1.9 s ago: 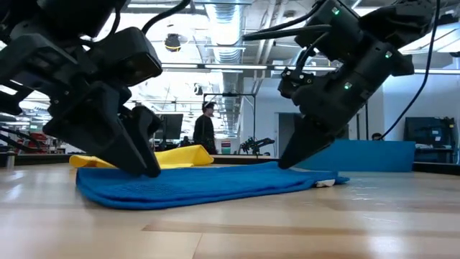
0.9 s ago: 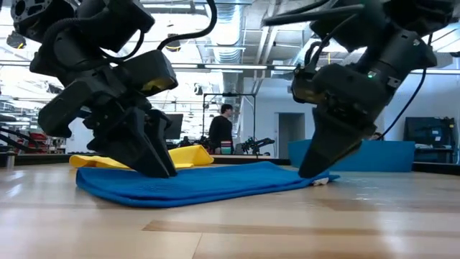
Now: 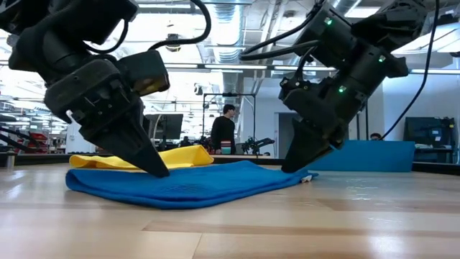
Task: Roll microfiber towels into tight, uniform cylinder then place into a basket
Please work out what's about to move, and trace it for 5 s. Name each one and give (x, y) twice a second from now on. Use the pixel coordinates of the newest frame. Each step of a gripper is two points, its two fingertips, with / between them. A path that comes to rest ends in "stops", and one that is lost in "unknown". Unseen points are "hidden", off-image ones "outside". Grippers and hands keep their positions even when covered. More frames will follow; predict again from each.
blue microfiber towel: (187, 183) (183, 185) (184, 185) (188, 185) (188, 185) (189, 184) (194, 181) (195, 177) stops
robot's left gripper: (167, 176)/(165, 175) (169, 175)/(165, 175) (177, 170)/(173, 168) (183, 174)/(184, 169) (214, 131)/(215, 127) (237, 143)/(241, 140) (235, 169)/(240, 169) (214, 166)/(221, 168) (197, 139)/(201, 142) (158, 101)/(162, 104) (152, 105)/(157, 109)
robot's right gripper: (284, 171)/(287, 172) (291, 168)/(294, 169) (289, 170)/(292, 171) (282, 167)/(285, 167) (294, 149)/(296, 150) (300, 81)/(303, 84) (301, 90)/(304, 93) (299, 92)/(302, 94) (294, 95)/(297, 98) (254, 109)/(256, 113) (223, 146)/(226, 150)

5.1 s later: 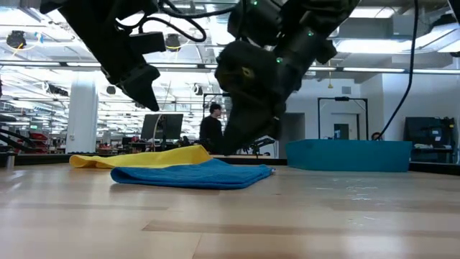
blue microfiber towel: (194, 175) (210, 176) (234, 177) (272, 178) stops
robot's left gripper: (152, 105)/(157, 109) (152, 105)/(157, 109) (151, 111)/(155, 114) (152, 112)/(155, 116) (172, 85)/(170, 88) (171, 55)/(163, 58) (194, 95)/(182, 104) (201, 106)/(184, 114) (224, 150)/(204, 167) (230, 174)/(211, 189) (233, 178)/(221, 191)
robot's right gripper: (223, 151)/(226, 154) (253, 173)/(255, 176) (298, 184)/(299, 184) (309, 155)/(310, 156) (324, 73)/(323, 76) (326, 28)/(324, 29) (339, 98)/(335, 93) (323, 147)/(320, 140) (335, 164)/(322, 151) (339, 175)/(323, 163) (342, 190)/(329, 179)

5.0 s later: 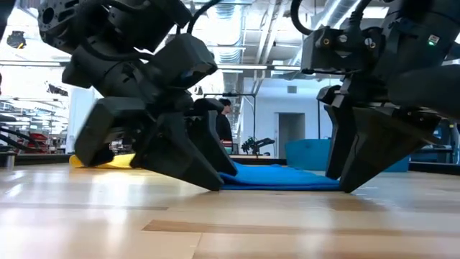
blue microfiber towel: (272, 178) (269, 171) (266, 165) (250, 141) (238, 130) (238, 147) (237, 158) (236, 160) (236, 163) (235, 167) (233, 171)
robot's left gripper: (233, 178)/(221, 191) (225, 187)/(224, 189) (216, 159)/(216, 159) (196, 66)/(195, 67) (206, 82)/(206, 82) (210, 112)/(210, 112) (216, 122)/(216, 122) (215, 123)/(215, 124) (212, 124)/(213, 127) (208, 125)/(209, 132) (202, 123)/(201, 132)
robot's right gripper: (342, 190)/(329, 179) (335, 187)/(331, 184) (334, 166)/(334, 166) (328, 94)/(328, 94) (295, 102)/(295, 102) (293, 139)/(294, 139) (292, 133)/(292, 133) (289, 152)/(289, 152) (289, 156)/(290, 156) (285, 155)/(287, 150) (306, 124)/(307, 120)

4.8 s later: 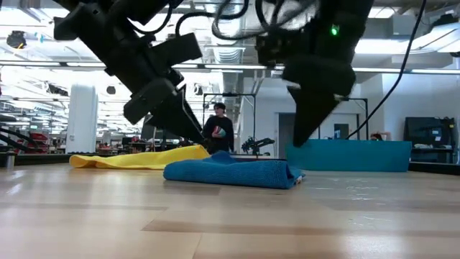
blue microfiber towel: (233, 171) (233, 171) (233, 171) (233, 171) (242, 172) (254, 172) (252, 172) (251, 173) (247, 172) stops
robot's left gripper: (201, 129)/(202, 138) (193, 133)/(188, 141) (205, 130)/(202, 136) (217, 138)/(215, 140) (218, 173)/(218, 177) (214, 175)/(220, 172) (215, 173)/(221, 171) (214, 173)/(220, 172) (218, 151)/(221, 151) (218, 145)/(217, 147) (216, 146)/(216, 148)
robot's right gripper: (296, 146)/(299, 141) (304, 89)/(305, 87) (293, 119)/(290, 118) (268, 151)/(266, 148) (282, 170)/(280, 166) (304, 161)/(303, 158) (276, 140)/(277, 138) (284, 168)/(284, 165) (288, 171)/(288, 168) stops

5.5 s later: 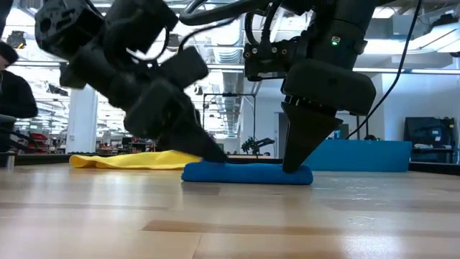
robot's left gripper: (225, 157)/(226, 160) (220, 175)/(219, 178) (223, 139)/(223, 141) (198, 87)/(190, 91) (199, 138)/(188, 152) (210, 166)/(199, 182) (215, 174)/(206, 189) (210, 172)/(204, 188) (204, 190)/(202, 194) (195, 177)/(194, 177) (191, 175)/(191, 174)
robot's right gripper: (288, 171)/(287, 168) (289, 170)/(289, 168) (308, 142)/(306, 139) (338, 93)/(335, 90) (324, 118)/(321, 116) (307, 115)/(305, 114) (309, 180)/(304, 171) (304, 188)/(300, 180) (305, 192)/(304, 190) (325, 187)/(325, 187) (313, 174)/(313, 174)

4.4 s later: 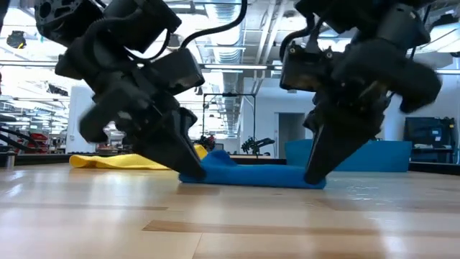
blue microfiber towel: (249, 173) (246, 174) (244, 174) (241, 175) (242, 175) (243, 175) (243, 175) (243, 175) (252, 174) (262, 173) (262, 173)
robot's left gripper: (200, 179)/(199, 180) (191, 175)/(190, 174) (191, 177)/(191, 176) (188, 180)/(185, 176) (188, 181)/(184, 175) (193, 176)/(187, 171) (183, 155)/(167, 149) (181, 174)/(159, 175) (197, 167)/(185, 170) (209, 167)/(207, 168) (214, 174)/(211, 176)
robot's right gripper: (317, 188)/(316, 189) (319, 175)/(319, 176) (307, 183)/(307, 184) (305, 183)/(305, 184) (305, 184)/(305, 184) (304, 184)/(304, 184) (304, 184)/(304, 184) (303, 184)/(303, 184) (302, 183)/(303, 184) (299, 183)/(299, 183) (298, 182)/(298, 182)

